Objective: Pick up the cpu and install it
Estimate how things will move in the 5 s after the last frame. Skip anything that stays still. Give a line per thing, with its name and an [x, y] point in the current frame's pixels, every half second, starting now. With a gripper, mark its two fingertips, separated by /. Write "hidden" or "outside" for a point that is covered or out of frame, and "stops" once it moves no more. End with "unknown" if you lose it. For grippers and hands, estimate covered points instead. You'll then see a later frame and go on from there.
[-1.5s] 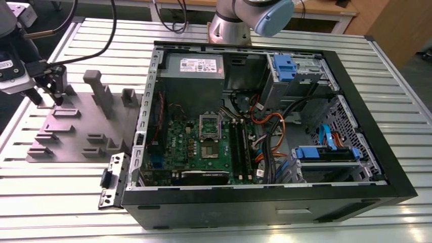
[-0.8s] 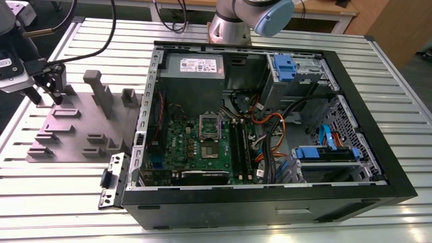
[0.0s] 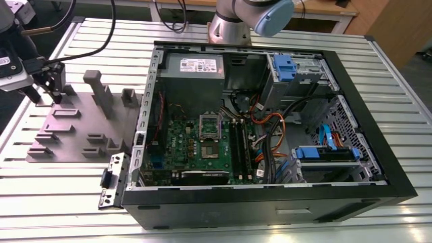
silver square CPU chip: [45, 100] [44, 99] [44, 99] [43, 99] [43, 98] [42, 97] [41, 96] [40, 95] [39, 94] stops
gripper: [62, 105]/[44, 105] [61, 105]/[43, 105] [61, 104]/[43, 104] [61, 104]/[43, 104] [60, 103]/[42, 103] [59, 102]/[41, 102] [59, 101]/[40, 101] [58, 100]/[39, 100] stops

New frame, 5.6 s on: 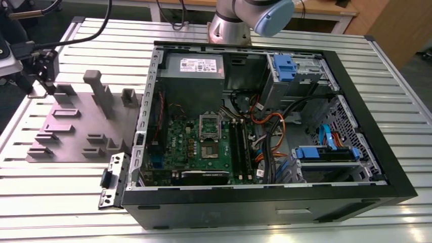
silver square CPU chip: [37, 91] [37, 91] [36, 90] [35, 89] [34, 88] [33, 86] [31, 85] [30, 84] [30, 83] stops
gripper: [55, 97]/[36, 97] [55, 96]/[36, 96] [54, 96]/[35, 96] [54, 95]/[34, 95] [52, 93]/[33, 93] [51, 91]/[31, 91] [50, 90]/[30, 90] [50, 90]/[30, 90] [49, 89]/[29, 89] stops

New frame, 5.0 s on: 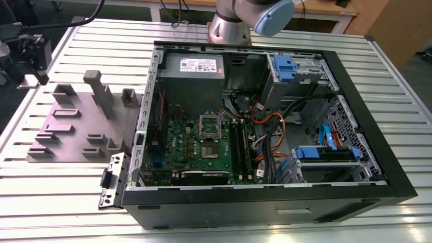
silver square CPU chip: [28, 81] [27, 80] [27, 79] [26, 78] [26, 78] [26, 77] [25, 77] [24, 76] stops
gripper: [48, 87]/[28, 87] [47, 86]/[27, 86] [46, 85]/[26, 85] [46, 85]/[25, 84] [46, 84]/[25, 84] [45, 84]/[25, 84] [45, 84]/[24, 83] [44, 82]/[23, 82] stops

